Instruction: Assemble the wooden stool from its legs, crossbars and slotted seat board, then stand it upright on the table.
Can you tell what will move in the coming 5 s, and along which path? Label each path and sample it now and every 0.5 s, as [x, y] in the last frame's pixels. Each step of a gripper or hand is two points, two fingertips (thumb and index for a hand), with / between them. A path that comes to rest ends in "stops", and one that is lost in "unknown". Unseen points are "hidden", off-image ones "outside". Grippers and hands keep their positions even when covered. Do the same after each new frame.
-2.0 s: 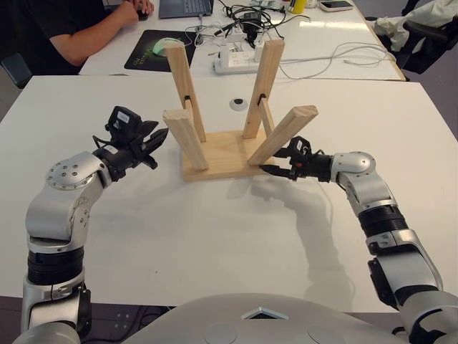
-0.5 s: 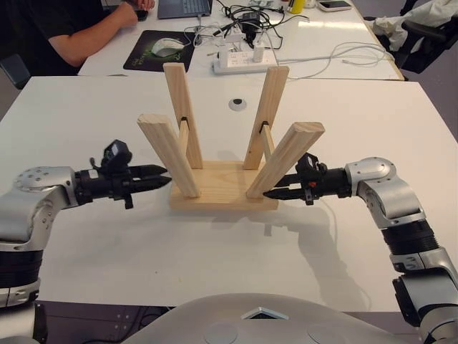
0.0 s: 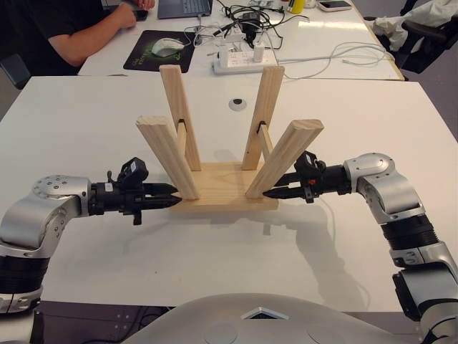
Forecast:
wooden stool: [225, 151] [223, 153] [227, 159] [218, 151] [209, 147] [198, 149] [199, 161] [195, 158] stops
left gripper: [182, 199]/[177, 190] [182, 195]/[178, 188] [183, 193]/[180, 188] [183, 171]/[180, 168] [176, 150]/[172, 150] [159, 132]/[155, 135] [159, 176]/[156, 178] [135, 185]/[132, 176] [143, 220]/[135, 197] [137, 221]/[129, 203] [136, 220]/[130, 208]
right gripper: [263, 194]/[268, 185] [262, 196]/[267, 187] [268, 199]/[273, 191] [261, 172]/[265, 168] [260, 147]/[263, 148] [267, 127]/[269, 133] [268, 157]/[269, 158] [273, 173]/[278, 161] [275, 193]/[278, 176] [274, 196]/[276, 182] [270, 197]/[272, 187]
hand on the left: [131, 9]/[136, 17] [120, 8]/[125, 15] [124, 7]/[130, 14] [127, 8]/[132, 16] [130, 9]/[135, 16] [132, 9]/[137, 16] [130, 9]/[135, 16] [128, 9]/[133, 16] [131, 9]/[136, 16] stops
hand on the right: [138, 6]/[145, 9] [141, 6]/[147, 10] [142, 6]/[148, 10] [133, 4]/[139, 8] [128, 4]/[134, 6] [130, 4]/[135, 6] [129, 4]/[134, 7] [127, 5]/[132, 9] [130, 4]/[135, 9] stops

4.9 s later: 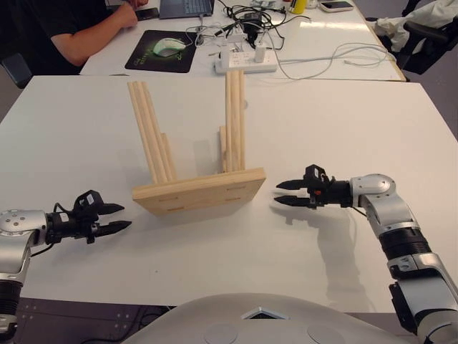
wooden stool: [195, 158] [195, 158] [194, 157] [199, 171] [203, 186] [203, 169] [205, 142] [210, 122] [221, 128] stops
left gripper: [132, 222]/[125, 208] [152, 214]/[150, 210] [150, 211]/[148, 208] [149, 227]/[148, 224] [148, 245]/[146, 240] [141, 210]/[139, 206] [128, 150]/[126, 145] [116, 113]/[114, 108] [104, 147]/[102, 145] [87, 93]/[84, 93] [109, 67]/[106, 66]
right gripper: [273, 199]/[276, 186] [258, 191]/[259, 188] [254, 193]/[255, 190] [262, 208]/[263, 204] [273, 223]/[275, 219] [279, 204]/[281, 199] [283, 161]/[285, 156] [288, 133]/[290, 129] [300, 147]/[302, 145] [318, 94]/[322, 94] [313, 81]/[316, 81]

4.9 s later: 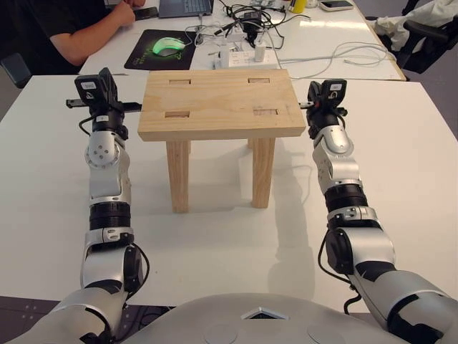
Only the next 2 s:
left gripper: [108, 69]/[104, 68] [114, 58]/[111, 57] [120, 48]/[116, 47] [115, 37]/[112, 37] [104, 31]/[100, 31]
right gripper: [312, 82]/[316, 82] [316, 79]/[319, 79] [316, 82]/[320, 82] [318, 80]/[321, 81] [319, 75]/[323, 76]
hand on the left: [130, 8]/[135, 16] [140, 6]/[142, 13] [159, 36]/[163, 35] [170, 55]/[176, 49] [170, 55]/[177, 50]

